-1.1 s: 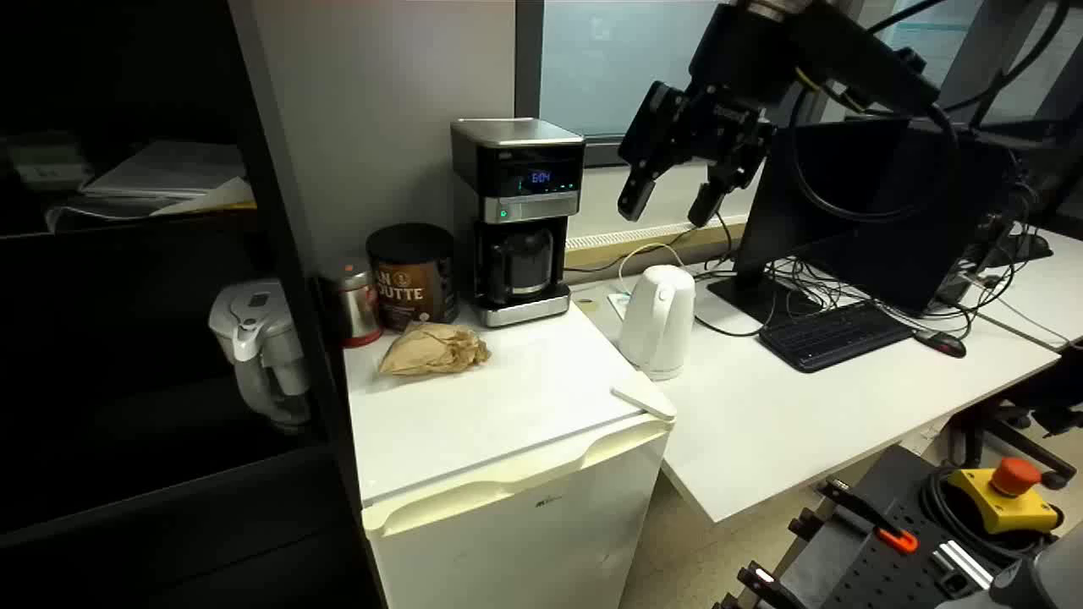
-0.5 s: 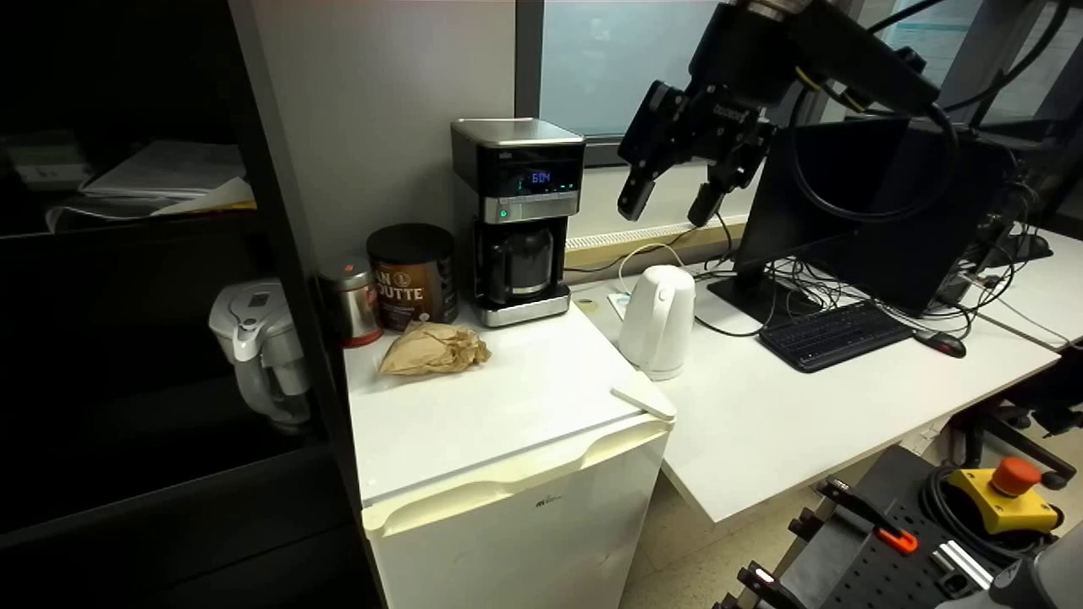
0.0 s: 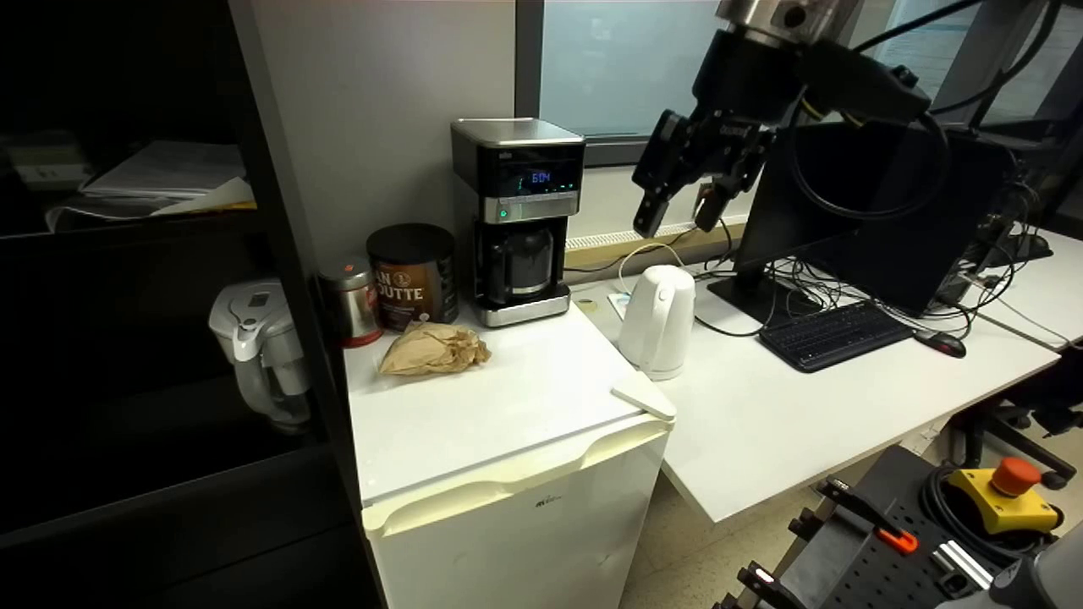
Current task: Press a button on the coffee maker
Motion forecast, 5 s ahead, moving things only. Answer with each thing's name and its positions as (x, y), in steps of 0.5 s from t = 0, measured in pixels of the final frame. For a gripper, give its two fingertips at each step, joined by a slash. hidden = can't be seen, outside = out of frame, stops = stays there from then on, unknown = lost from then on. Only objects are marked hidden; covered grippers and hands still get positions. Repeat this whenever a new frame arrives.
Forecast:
gripper: (700, 226)/(644, 233) (714, 229)/(684, 263) (690, 218)/(684, 239) (663, 194)/(663, 195) (642, 182)/(642, 183) (614, 190)/(614, 191) (587, 198)/(587, 198) (567, 199)/(566, 200) (558, 196)/(557, 196) (553, 228)/(553, 229) (562, 256)/(562, 257)

